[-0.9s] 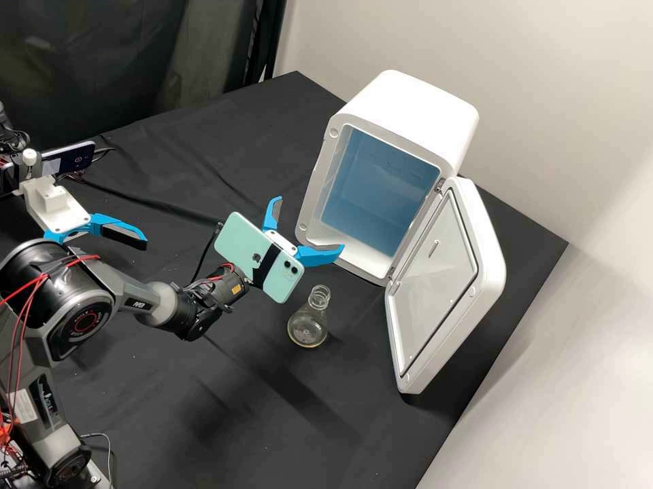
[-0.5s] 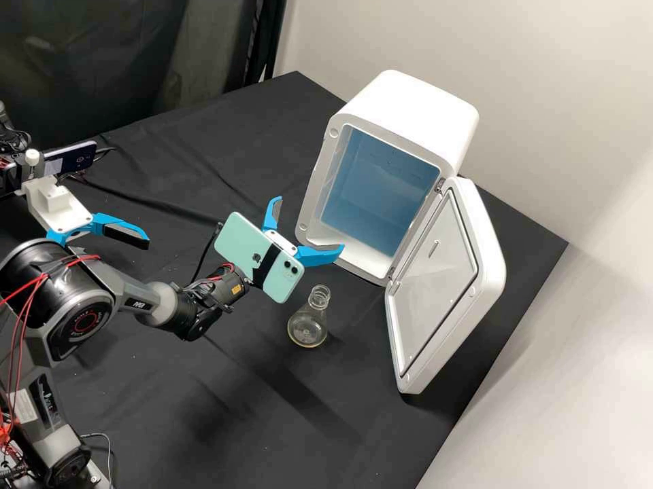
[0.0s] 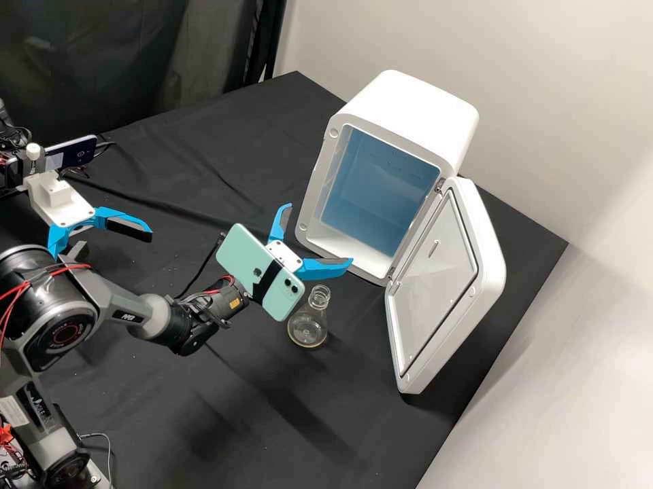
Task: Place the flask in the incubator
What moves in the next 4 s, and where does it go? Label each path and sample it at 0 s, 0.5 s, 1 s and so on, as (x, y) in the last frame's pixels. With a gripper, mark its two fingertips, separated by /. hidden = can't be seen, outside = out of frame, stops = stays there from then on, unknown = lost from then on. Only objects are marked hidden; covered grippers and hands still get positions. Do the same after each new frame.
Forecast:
left gripper: (152, 237)/(63, 273) (152, 237)/(63, 273) (154, 237)/(65, 273) (161, 238)/(78, 278) (161, 238)/(78, 278) (162, 238)/(78, 278) (163, 237)/(79, 277) (168, 239)/(90, 281) (177, 243)/(104, 288)
right gripper: (292, 204)/(353, 260) (289, 217)/(350, 273) (287, 239)/(345, 294) (283, 254)/(340, 307) (290, 266)/(344, 321) (296, 275)/(347, 328) (295, 282)/(345, 335) (293, 287)/(343, 340) (293, 288)/(343, 341)

